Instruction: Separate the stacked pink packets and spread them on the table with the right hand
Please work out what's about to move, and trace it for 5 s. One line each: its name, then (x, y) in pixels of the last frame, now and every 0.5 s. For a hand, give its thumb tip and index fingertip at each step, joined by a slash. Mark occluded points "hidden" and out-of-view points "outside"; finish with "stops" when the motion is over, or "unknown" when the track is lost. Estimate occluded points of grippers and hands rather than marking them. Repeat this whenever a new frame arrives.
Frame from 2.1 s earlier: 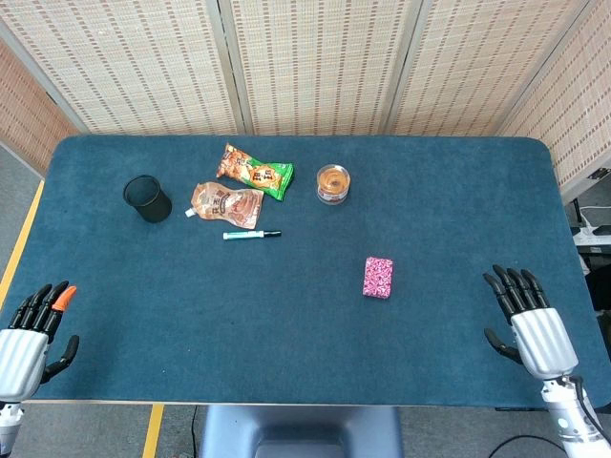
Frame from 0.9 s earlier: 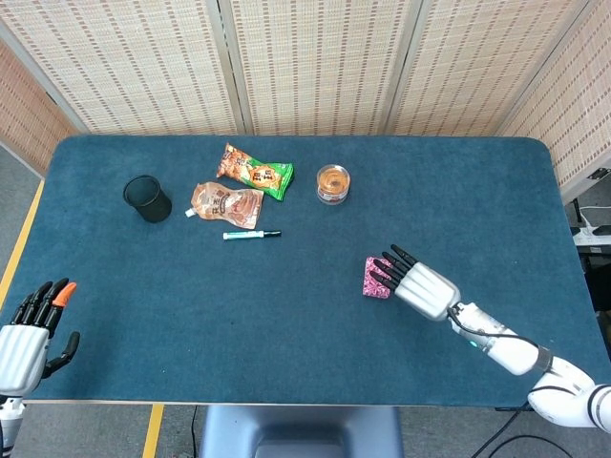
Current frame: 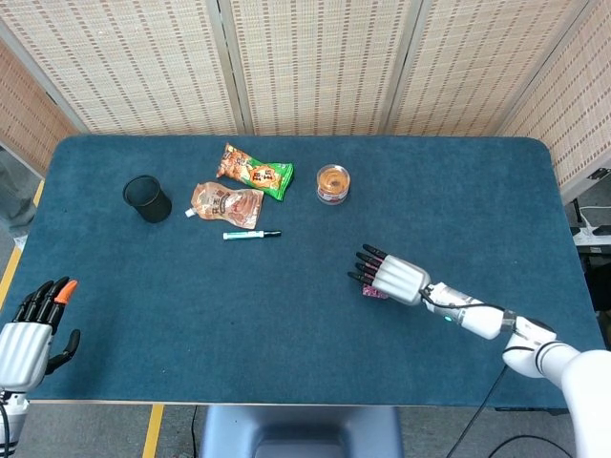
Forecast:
pink patterned packet: (378, 278) (377, 278) (376, 278) (376, 278) (375, 278) (378, 274) (388, 268) (439, 275) stops
left hand: (77, 330)/(76, 281) (78, 329)/(78, 281) (78, 329)/(78, 280) (79, 329)/(79, 280) (79, 329)/(79, 281) (80, 329)/(81, 280) (83, 329)/(84, 281) (89, 332)/(91, 284) stops
right hand: (375, 289)/(348, 274) (376, 286)/(349, 272) (380, 285)/(355, 276) (381, 285)/(357, 278) (380, 285)/(355, 278) (383, 281)/(358, 274) (393, 277)/(368, 266) (441, 285)/(419, 269) (444, 286)/(420, 272) (434, 288)/(405, 266) (398, 283)/(371, 261)

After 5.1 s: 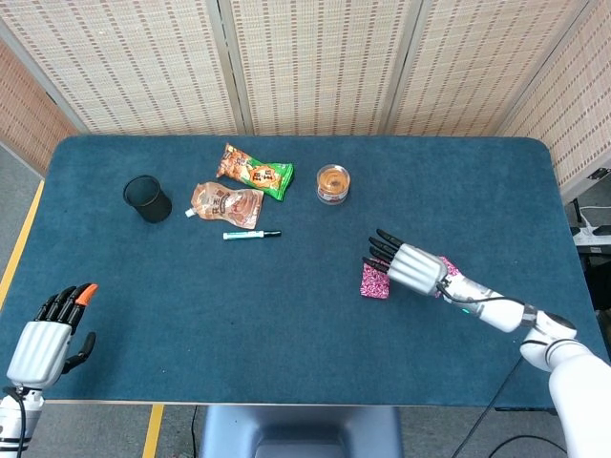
pink patterned packet: (376, 279) (376, 279) (376, 279) (377, 279) (378, 279) (378, 279) (375, 282) (366, 306) (359, 330) stops
right hand: (390, 281)/(364, 260) (378, 286)/(349, 274) (380, 286)/(355, 277) (380, 286)/(358, 278) (381, 286)/(359, 279) (381, 286)/(358, 279) (379, 289)/(355, 281) (371, 312)/(346, 306) (362, 336)/(333, 331) (391, 330)/(363, 312) (478, 307)/(461, 261)

